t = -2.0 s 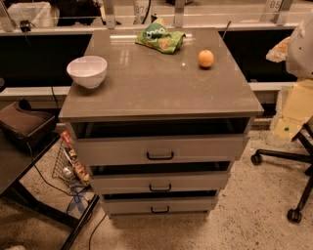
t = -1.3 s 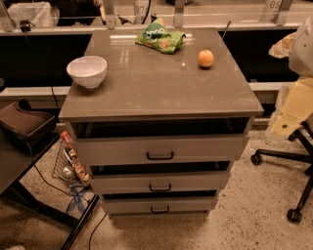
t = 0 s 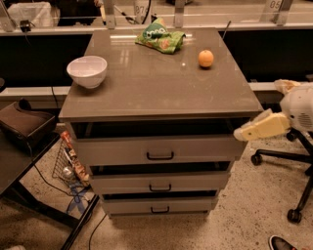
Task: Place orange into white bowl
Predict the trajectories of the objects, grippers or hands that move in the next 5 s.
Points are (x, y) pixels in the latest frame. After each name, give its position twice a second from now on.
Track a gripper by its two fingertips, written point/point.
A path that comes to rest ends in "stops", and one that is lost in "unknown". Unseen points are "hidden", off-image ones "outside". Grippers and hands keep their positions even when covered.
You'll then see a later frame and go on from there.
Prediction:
robot gripper: (235, 134)/(276, 83) (231, 119)/(280, 73) (228, 113)/(280, 70) (220, 106)/(273, 67) (206, 89)/(260, 59) (200, 77)/(252, 50) (194, 67)/(243, 43) (188, 62)/(234, 42) (185, 62)/(228, 44) (184, 64)/(225, 49) (182, 66)/(221, 53)

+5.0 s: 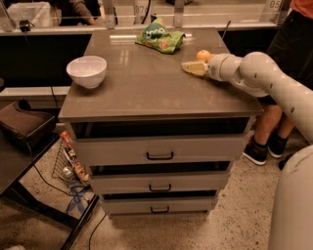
orange: (204, 58) (202, 59) (200, 59) (199, 59) (199, 59) (199, 47) (200, 18) (196, 4) (185, 0) (157, 4) (127, 7)
robot gripper: (182, 66)/(221, 53) (186, 64)/(212, 54) (189, 63)/(203, 56) (189, 63)/(203, 56) (188, 63)/(202, 56) (188, 52)/(202, 44) (188, 25)/(203, 16) (184, 8)/(199, 4) (173, 6)/(187, 0) (145, 12)/(158, 3) (113, 18)/(127, 7)

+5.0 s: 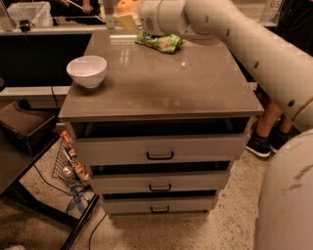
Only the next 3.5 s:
orange: (127, 7) (103, 20) (91, 27) (90, 38) (89, 45) (83, 48) (80, 50) (78, 51)
robot gripper: (113, 18)/(127, 7) (90, 29)/(102, 19) (78, 36)/(90, 26) (77, 45)/(88, 36) (76, 52)/(87, 43) (71, 55)/(82, 46) (68, 57)/(79, 48) (66, 60)/(77, 49)

